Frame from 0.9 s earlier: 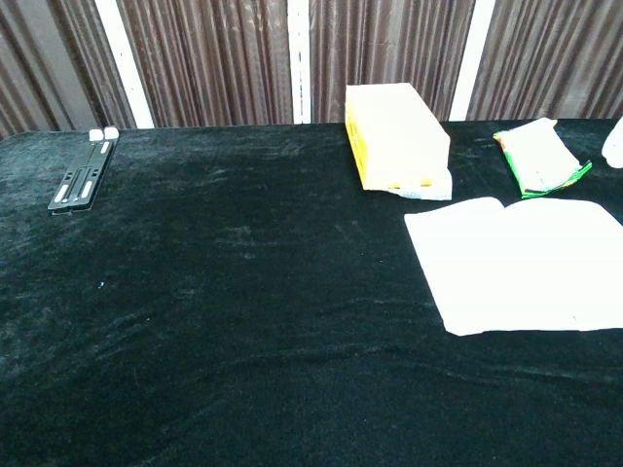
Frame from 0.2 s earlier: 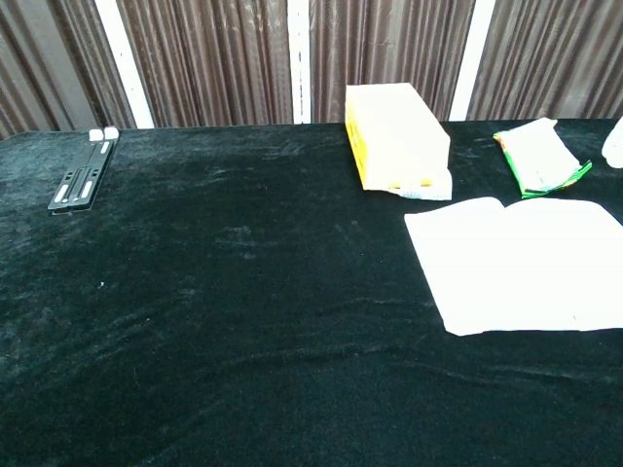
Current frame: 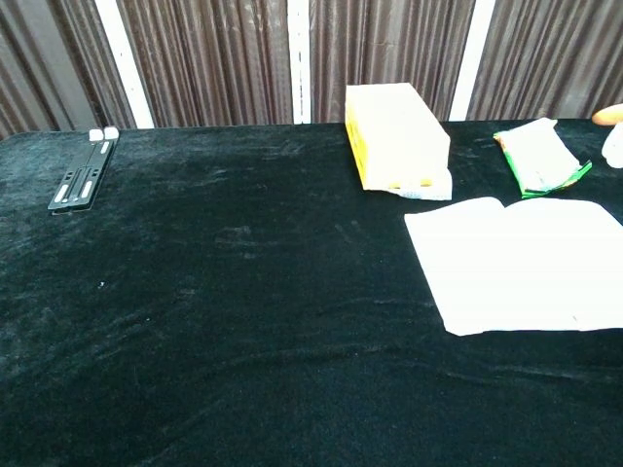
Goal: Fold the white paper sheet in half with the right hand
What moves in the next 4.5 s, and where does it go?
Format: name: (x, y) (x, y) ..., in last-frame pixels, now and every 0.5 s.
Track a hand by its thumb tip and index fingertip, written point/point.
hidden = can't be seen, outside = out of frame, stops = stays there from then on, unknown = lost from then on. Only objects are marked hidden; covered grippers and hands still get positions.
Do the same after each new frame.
white paper booklet: (533, 265) (533, 265) (533, 265) (533, 265) (533, 265) (534, 261) (541, 250) (563, 236) (583, 240) (585, 249)
right robot hand: (621, 229)/(592, 119) (521, 300)/(485, 186) (513, 320)/(482, 206) (503, 334)/(481, 230) (498, 336)/(480, 235) (494, 327)/(479, 227) (494, 291)/(484, 200) (498, 248)/(492, 169) outside outside

